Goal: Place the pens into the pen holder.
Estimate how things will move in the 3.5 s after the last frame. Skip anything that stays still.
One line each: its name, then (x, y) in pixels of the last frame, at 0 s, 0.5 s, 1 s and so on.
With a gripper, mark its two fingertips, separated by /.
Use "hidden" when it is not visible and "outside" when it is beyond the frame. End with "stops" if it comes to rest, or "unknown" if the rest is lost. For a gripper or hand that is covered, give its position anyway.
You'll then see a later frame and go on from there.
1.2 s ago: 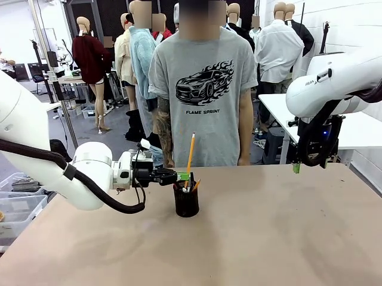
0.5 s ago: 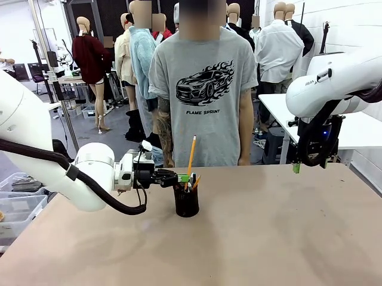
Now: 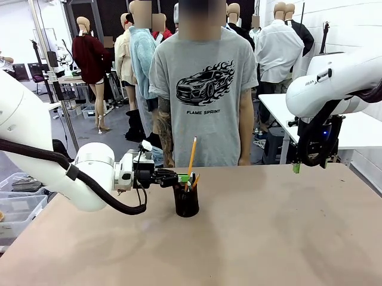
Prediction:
yellow pencil: (190, 164) (192, 181) (193, 183) stops
robot's left gripper: (189, 179)/(188, 178) (190, 180)/(187, 176) (190, 177)/(187, 172) (186, 163)/(183, 158) (146, 158)/(143, 153) (114, 170)/(106, 161) (89, 176)/(78, 165) (89, 176)/(78, 166)

